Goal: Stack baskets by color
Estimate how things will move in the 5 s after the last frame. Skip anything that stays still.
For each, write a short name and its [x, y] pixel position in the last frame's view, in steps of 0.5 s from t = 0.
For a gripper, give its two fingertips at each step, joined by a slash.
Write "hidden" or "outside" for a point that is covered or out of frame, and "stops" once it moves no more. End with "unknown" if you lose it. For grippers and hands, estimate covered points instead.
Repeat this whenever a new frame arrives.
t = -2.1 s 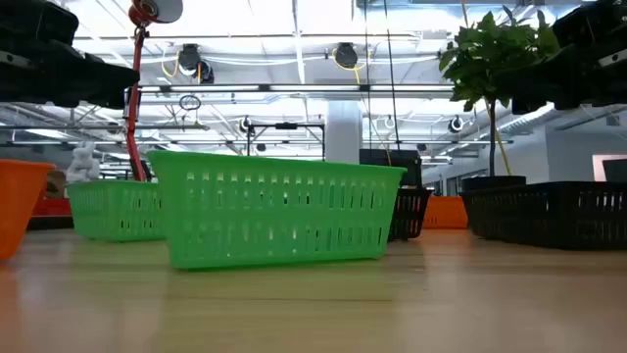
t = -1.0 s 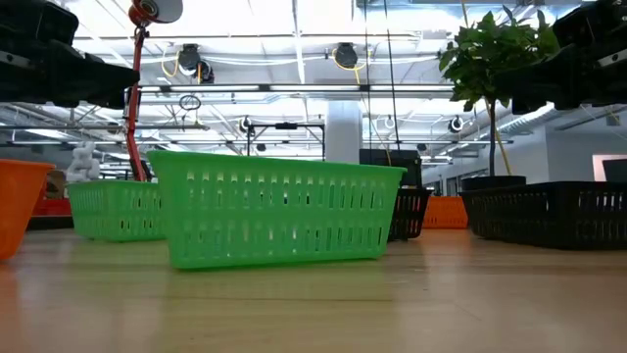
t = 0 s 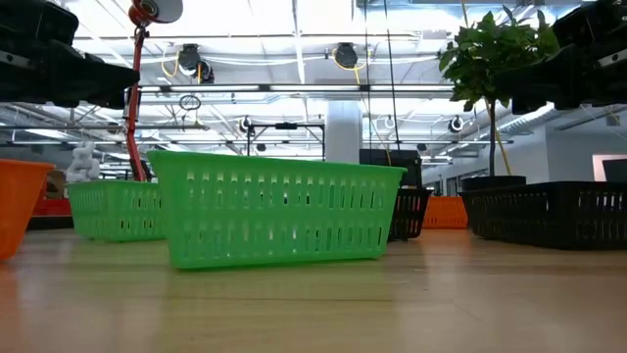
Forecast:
robot's left gripper: [138, 77]/[134, 76] [138, 78]/[134, 77] [138, 78]/[134, 77] [138, 78]/[134, 77] [138, 77]/[134, 76] [138, 77]/[134, 76] [138, 78]/[134, 77] [141, 61]/[138, 58] outside outside outside
robot's right gripper: [493, 100]/[493, 100] [493, 100]/[493, 100] [493, 100]/[493, 100] [492, 85]/[492, 85] [490, 11]/[490, 11] outside outside outside [449, 5]/[448, 5] [442, 28]/[442, 28] [444, 63]/[444, 63]

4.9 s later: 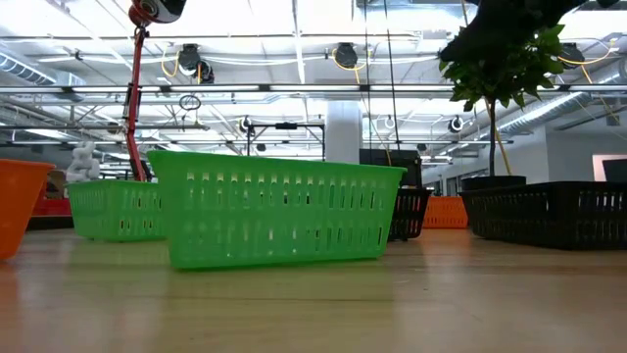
black plastic basket: [551, 215] [551, 215] [551, 215] [551, 215] [551, 215] [552, 212] [539, 214] [522, 191] [524, 196] [533, 211] [531, 214]
robot's right gripper: [441, 59]/[441, 59] [488, 97]/[488, 98] [543, 130]/[546, 134] [573, 173]/[592, 180] [585, 191]/[598, 193] [593, 201]/[594, 201] [571, 195]/[571, 195] [529, 143]/[530, 143] [535, 169]/[535, 169] [549, 194]/[556, 196] [560, 211]/[561, 211]

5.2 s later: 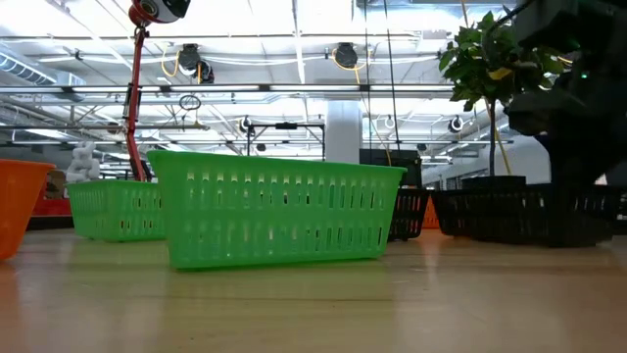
black plastic basket: [529, 214] [457, 159] [407, 117] [380, 112] [366, 124] [362, 142] [367, 163] [373, 173] [373, 182] [375, 198] [377, 210]
robot's right gripper: [548, 205]/[549, 205] [480, 139]/[480, 140] [427, 115]/[427, 115] [391, 107]/[392, 107] [379, 119]/[379, 119] [380, 148]/[380, 148] [381, 158]/[382, 158] [387, 162]/[387, 162] [383, 173]/[384, 173] [383, 183]/[384, 183] [378, 186]/[383, 188]

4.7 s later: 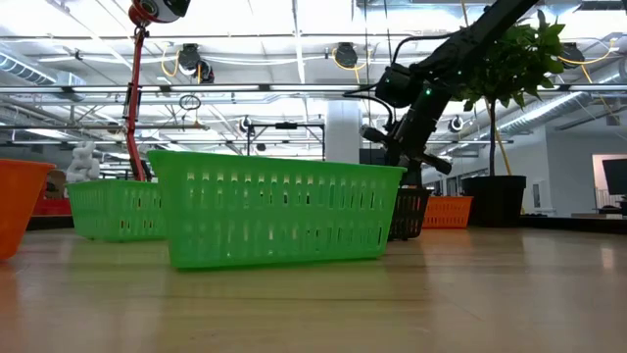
green plastic basket: [137, 210] [137, 210] [137, 210] [137, 210] [137, 210] [137, 210] [137, 210] [137, 210] [137, 210] [144, 210] [154, 197]
robot's left gripper: outside outside outside outside outside outside outside [217, 46]/[216, 42] [178, 152]/[190, 142] [167, 195]/[180, 190] [165, 183]/[166, 183]
robot's right gripper: [380, 187]/[382, 188] [378, 176]/[383, 178] [358, 161]/[359, 161] [353, 196]/[353, 196] [347, 205]/[347, 205] [347, 196]/[347, 196] [367, 136]/[367, 136] [397, 93]/[397, 93] [409, 135]/[409, 135] [405, 132]/[405, 132] [405, 132]/[405, 132]

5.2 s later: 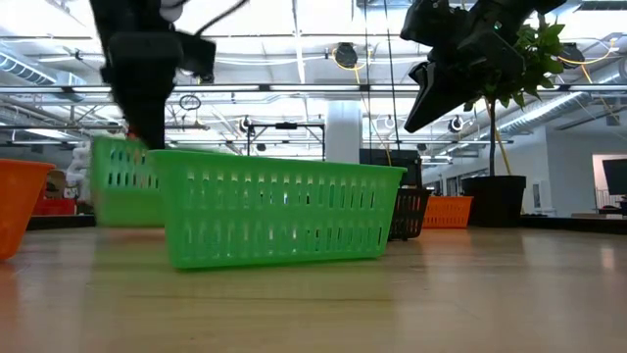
green plastic basket: [159, 184] [216, 120] [245, 94] [247, 96] [246, 116] [241, 154] hidden hidden hidden hidden hidden
robot's left gripper: [164, 153]/[164, 153] [204, 101]/[204, 101] [232, 79]/[232, 80] [235, 73]/[234, 74] [236, 101]/[236, 101] [228, 146]/[227, 146] [219, 168]/[219, 168] [220, 173]/[220, 173] [221, 175]/[220, 176] [218, 184]/[217, 185] [221, 182]/[218, 188]
robot's right gripper: [405, 132]/[405, 132] [423, 106]/[423, 106] [442, 92]/[442, 92] [452, 93]/[452, 93] [461, 89]/[461, 89] stops

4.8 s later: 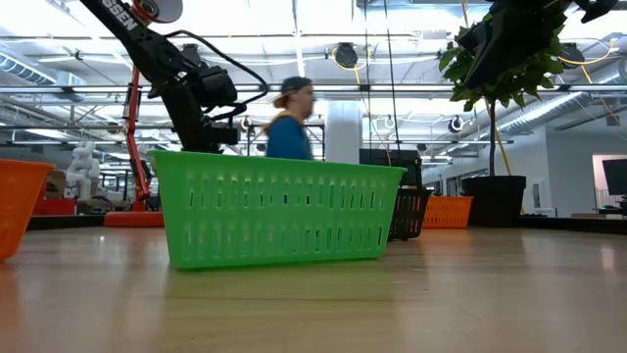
orange plastic basket: hidden hidden hidden hidden hidden hidden hidden hidden [625, 160] [622, 181] [590, 162]
robot's left gripper: [220, 186]/[217, 191] [224, 171]/[220, 181] [232, 139]/[234, 145] [234, 136]/[233, 141] [233, 133]/[232, 137] [235, 132]/[234, 136] [234, 132]/[234, 136] [237, 130]/[238, 133] [238, 130]/[238, 134] [238, 130]/[237, 134] [259, 111]/[258, 113]
robot's right gripper: [464, 90]/[464, 90] [463, 90]/[463, 90] [452, 80]/[452, 80] [472, 85]/[472, 85] outside outside outside outside outside outside outside

